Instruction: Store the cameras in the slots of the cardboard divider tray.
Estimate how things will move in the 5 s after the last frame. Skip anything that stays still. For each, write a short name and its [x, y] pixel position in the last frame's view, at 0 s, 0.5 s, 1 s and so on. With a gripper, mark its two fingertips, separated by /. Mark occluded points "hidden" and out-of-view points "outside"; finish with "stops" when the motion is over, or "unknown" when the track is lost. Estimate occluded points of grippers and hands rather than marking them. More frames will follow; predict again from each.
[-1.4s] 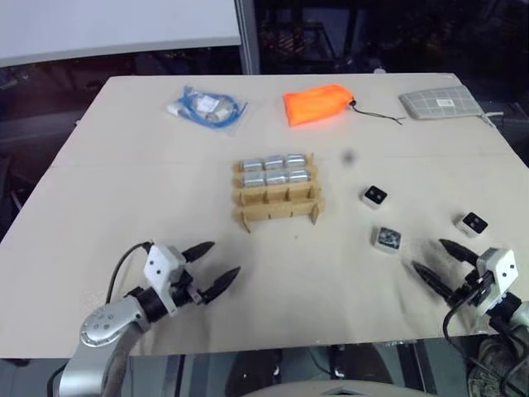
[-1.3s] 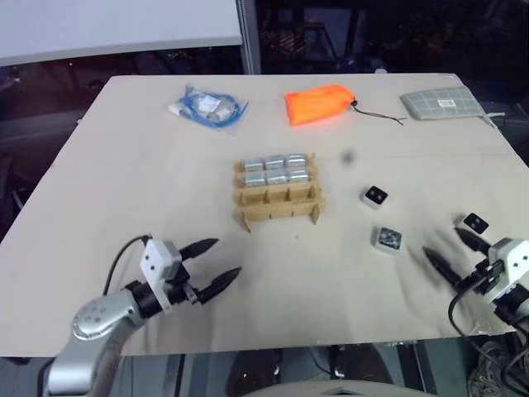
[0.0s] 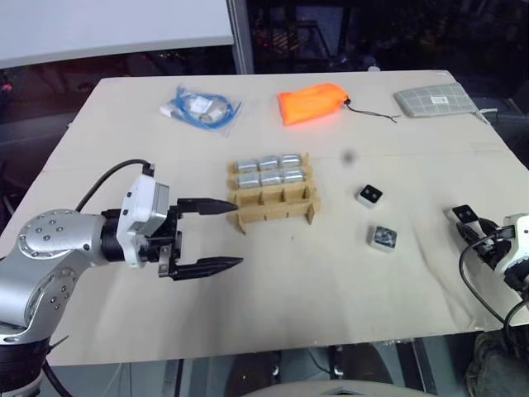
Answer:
black-faced silver camera: [463, 217] [423, 196] [372, 169] [332, 174] [308, 181] [285, 189] [250, 175] [246, 187] [247, 191] [252, 193] [252, 192]
left gripper: [239, 207]/[244, 260] [249, 203]/[256, 238] [262, 198]/[273, 210] [271, 195]/[280, 199] [276, 191]/[284, 193] [282, 186]/[288, 187] [251, 170]/[260, 176] [245, 180]/[259, 192] [247, 184]/[261, 196] [253, 183]/[264, 200] [257, 176]/[263, 197]
right gripper: [471, 217]/[456, 223] [432, 193]/[416, 205] [383, 164]/[367, 183] [346, 164]/[331, 193] [326, 168]/[314, 207] [307, 172]/[298, 221] [338, 162]/[323, 209] [366, 174]/[350, 218] [382, 206]/[370, 248] [378, 204]/[367, 247] [378, 202]/[365, 244]

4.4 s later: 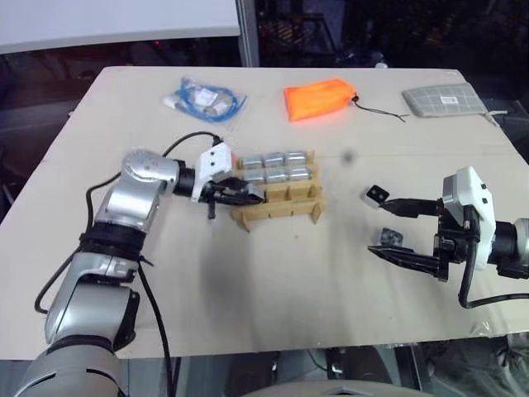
film-covered silver camera: [388, 240] [388, 240] [388, 240] [388, 238] [388, 237] [388, 237] [388, 237] [388, 232] [321, 192] [297, 203] [285, 208]
left gripper: [252, 184]/[264, 199] [255, 182]/[262, 200] [265, 153]/[268, 185] [248, 175]/[251, 212] [236, 190]/[241, 229] [234, 188]/[241, 227] [233, 189]/[241, 228] [234, 191]/[240, 232] [274, 195]/[284, 213] [283, 199]/[292, 210] [289, 201]/[295, 206]
right gripper: [379, 204]/[367, 247] [378, 202]/[365, 244] [379, 203]/[366, 246] [398, 211]/[376, 242] [408, 219]/[381, 241] [404, 225]/[379, 246] [395, 226]/[375, 241] [395, 220]/[374, 237] [322, 174]/[310, 208] [303, 187]/[294, 219] [295, 192]/[288, 226]

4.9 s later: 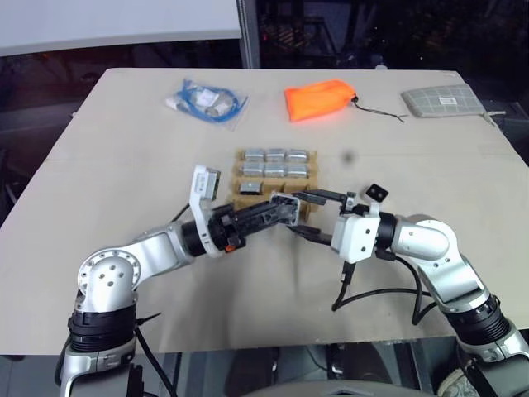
film-covered silver camera: [283, 209] [290, 201] [284, 185] [274, 177] [270, 185] stops
left gripper: [289, 202]/[295, 208] [289, 196]/[295, 197] [281, 177]/[291, 186] [275, 166]/[284, 184] [273, 174]/[277, 192] [274, 175]/[277, 193] [288, 157]/[290, 183] [312, 127]/[311, 165] [285, 147]/[288, 184] [259, 166]/[265, 203] [243, 183]/[250, 217]
right gripper: [291, 194]/[286, 226] [309, 181]/[295, 226] [362, 195]/[349, 237] [411, 210]/[400, 244] [415, 201]/[401, 237] [418, 198]/[402, 234] [419, 196]/[402, 232] [417, 194]/[398, 226] [403, 191]/[385, 217] [389, 188]/[373, 207] [379, 187]/[364, 202]

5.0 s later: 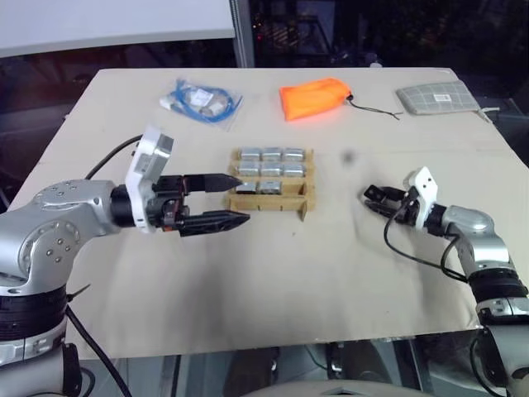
black-faced silver camera: [373, 195] [341, 195] [309, 195] [295, 192] [293, 184] [293, 181] [293, 180] [293, 181] [296, 181] [298, 182] [300, 181]
left gripper: [243, 183]/[250, 217] [265, 190]/[273, 213] [286, 197]/[295, 209] [293, 195]/[302, 202] [289, 184]/[298, 194] [289, 177]/[296, 190] [291, 172]/[296, 187] [292, 169]/[295, 187] [294, 167]/[294, 190] [297, 164]/[293, 193] [289, 173]/[290, 204]
right gripper: [379, 187]/[364, 202] [343, 183]/[334, 207] [307, 179]/[305, 211] [305, 181]/[304, 219] [337, 187]/[329, 231] [367, 195]/[354, 239] [397, 204]/[380, 245] [408, 204]/[390, 245] [407, 201]/[389, 242] [407, 197]/[388, 239] [407, 193]/[388, 234]

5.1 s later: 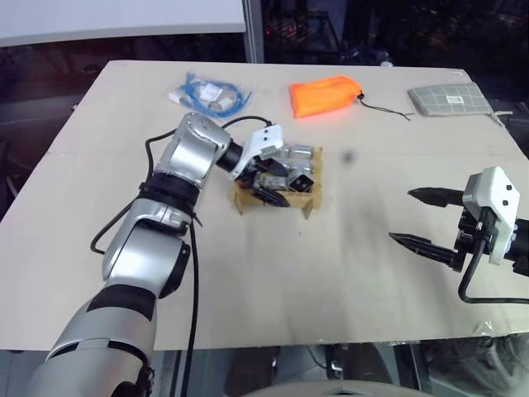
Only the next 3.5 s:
left gripper: [288, 175]/[290, 206] [294, 170]/[298, 198] [299, 178]/[300, 189] [298, 175]/[297, 188] [296, 173]/[293, 187] [293, 174]/[286, 190] [290, 150]/[288, 181] [238, 155]/[253, 180]
right gripper: [407, 192]/[388, 233] [407, 193]/[388, 234] [406, 194]/[388, 236] [404, 197]/[385, 238] [402, 199]/[383, 240] [400, 201]/[380, 241] [404, 200]/[385, 239] [418, 193]/[398, 227]

